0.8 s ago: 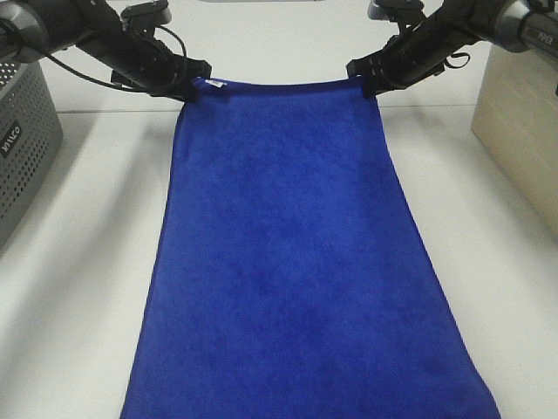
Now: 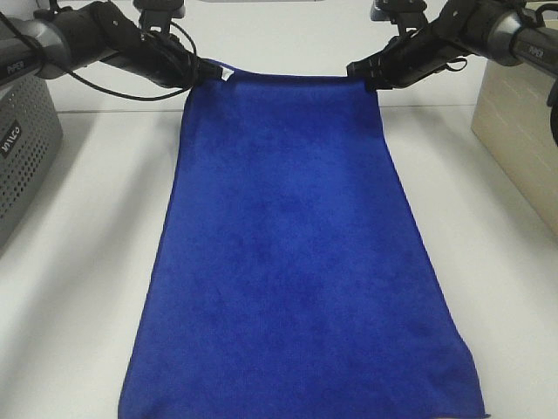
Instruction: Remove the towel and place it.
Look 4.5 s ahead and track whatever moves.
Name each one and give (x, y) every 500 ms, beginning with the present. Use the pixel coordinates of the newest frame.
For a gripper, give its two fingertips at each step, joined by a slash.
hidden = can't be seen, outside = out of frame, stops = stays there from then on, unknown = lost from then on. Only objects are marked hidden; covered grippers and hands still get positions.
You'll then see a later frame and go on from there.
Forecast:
left gripper: (212, 82)/(220, 75) (213, 88)/(221, 82) (213, 94)/(221, 88) (204, 96)/(217, 95) (163, 81)/(198, 82) (132, 69)/(183, 70) outside outside outside outside
right gripper: (362, 82)/(368, 89) (360, 87)/(367, 94) (359, 95)/(367, 101) (353, 118)/(376, 118) (358, 80)/(396, 82) (364, 43)/(410, 49) outside outside outside outside

